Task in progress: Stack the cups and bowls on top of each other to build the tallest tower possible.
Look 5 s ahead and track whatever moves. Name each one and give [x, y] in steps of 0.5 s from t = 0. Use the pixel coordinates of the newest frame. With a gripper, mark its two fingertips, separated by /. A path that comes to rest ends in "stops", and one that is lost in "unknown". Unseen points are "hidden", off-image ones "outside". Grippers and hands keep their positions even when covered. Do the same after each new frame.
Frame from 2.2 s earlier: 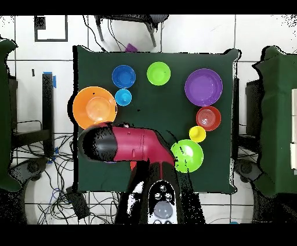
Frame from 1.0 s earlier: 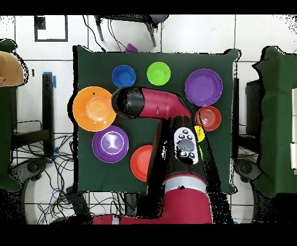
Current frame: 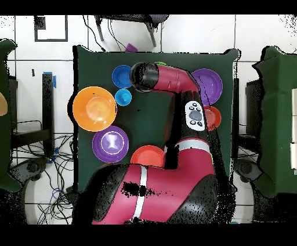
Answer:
small green bowl: [159, 73] hidden hidden [159, 73] hidden hidden [164, 78] hidden [173, 110] [173, 127] [172, 149]
large green bowl: hidden hidden hidden hidden hidden hidden [187, 156] [187, 156] [187, 156] [188, 160] [190, 165]
gripper: [141, 75]/[149, 75] [142, 72]/[151, 73] [142, 74]/[151, 75] [142, 81]/[150, 81] [143, 78]/[147, 78] [151, 71]/[151, 71] [152, 79]/[152, 79] [156, 95]/[156, 95] [160, 109]/[160, 109] [163, 131]/[163, 131] [160, 152]/[160, 152]

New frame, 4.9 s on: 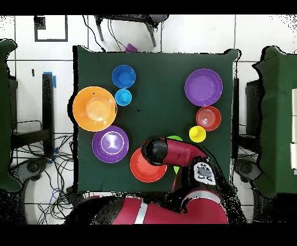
small green bowl: [173, 147] [170, 156] [168, 152] [167, 151] [163, 143] [160, 138] hidden [157, 134] [157, 134] [157, 134] hidden
large red bowl: [148, 164] [141, 170] stops
gripper: [161, 149]/[161, 149] [156, 155]/[156, 155] [156, 147]/[156, 147] [156, 145]/[156, 145] [148, 137]/[156, 138] [144, 130]/[153, 131] [139, 125]/[148, 126] [136, 122]/[145, 123] [135, 114]/[144, 115] [130, 107]/[138, 109] [123, 104]/[132, 106]

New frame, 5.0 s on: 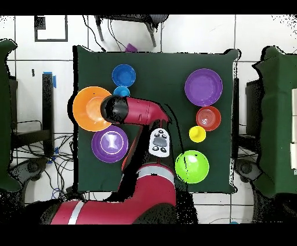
gripper: [123, 104]/[132, 106] [123, 104]/[132, 106] [124, 106]/[132, 108] [127, 106]/[136, 108] [124, 103]/[133, 105] [124, 98]/[133, 99] [124, 95]/[133, 97] [125, 100]/[133, 102] [128, 99]/[128, 99] [131, 96]/[131, 96] [137, 105]/[137, 105]

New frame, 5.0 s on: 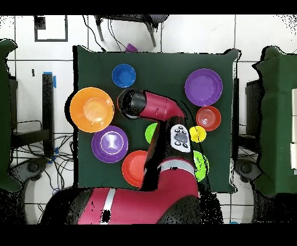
light blue cup: hidden [131, 114] [130, 120] [130, 121] hidden hidden hidden hidden [131, 122] stops
gripper: [136, 104]/[136, 104] [139, 115]/[139, 115] [137, 123]/[137, 123] [136, 124]/[137, 125] [132, 123]/[140, 126] [129, 121]/[137, 124] [123, 121]/[132, 124] [120, 107]/[130, 109] [120, 88]/[129, 90] [120, 78]/[129, 80] [122, 77]/[131, 79]

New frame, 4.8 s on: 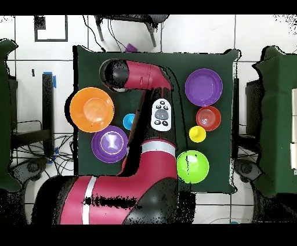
dark blue bowl: hidden hidden [124, 76] hidden [125, 80] [123, 75] [122, 74] [124, 78] [128, 83] [139, 88] [150, 94]
gripper: [121, 77]/[130, 78] [126, 80]/[135, 82] [130, 83]/[138, 85] [130, 86]/[138, 88] [131, 83]/[136, 84] [133, 77]/[133, 77] [131, 78]/[131, 78] [131, 83]/[131, 83] [136, 91]/[136, 91] [148, 95]/[148, 95] [158, 101]/[158, 101]

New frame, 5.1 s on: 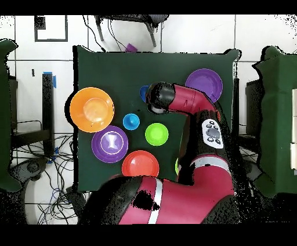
dark blue bowl: [151, 95] [155, 99] [164, 102] [169, 104] [170, 112] [170, 121] [171, 124] [170, 124] [171, 124] [172, 124] hidden
gripper: [158, 101]/[158, 101] [162, 105]/[162, 105] [172, 108]/[172, 108] [177, 111]/[177, 111] [178, 120]/[178, 120] [177, 129]/[177, 129] [173, 125]/[181, 129] [171, 123]/[179, 126] [170, 120]/[178, 123] [169, 119]/[178, 121] [166, 122]/[175, 125]

